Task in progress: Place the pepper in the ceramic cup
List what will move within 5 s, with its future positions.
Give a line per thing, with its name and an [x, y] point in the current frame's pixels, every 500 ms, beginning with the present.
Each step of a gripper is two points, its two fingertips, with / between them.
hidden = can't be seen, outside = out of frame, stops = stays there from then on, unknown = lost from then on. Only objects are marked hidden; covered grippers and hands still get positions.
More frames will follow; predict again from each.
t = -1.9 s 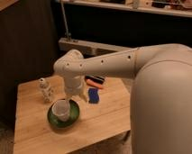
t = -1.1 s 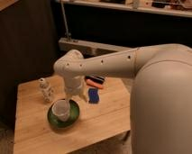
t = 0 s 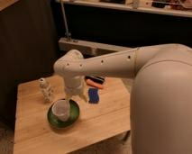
robot's right gripper: [66, 101]/[85, 99] [69, 100]/[87, 97] [83, 86]/[100, 83] [93, 79]/[109, 76] [95, 79]/[109, 73] [96, 79]/[105, 69] [91, 81]/[99, 70] [83, 86]/[90, 76] [85, 86]/[91, 77] [87, 89]/[94, 80] [86, 89]/[93, 80]

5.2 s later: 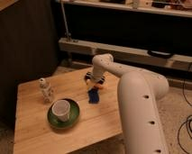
orange pepper: [94, 84] [94, 84] [94, 85] [92, 85] [87, 86] [80, 86] [73, 85] [65, 86] [59, 92] [55, 101] [55, 102]
blue sponge: [94, 96] [94, 96] [91, 95] [87, 95] [86, 95] stops
robot's right gripper: [86, 89]/[93, 80] [86, 88]/[93, 81] [87, 87]/[91, 82] [87, 86]/[89, 84] [87, 83]/[89, 81] [83, 81]/[85, 79] [70, 84]/[71, 81] [61, 86]/[62, 82] [54, 94]/[55, 90] [52, 103]/[54, 92] [52, 107]/[54, 91]

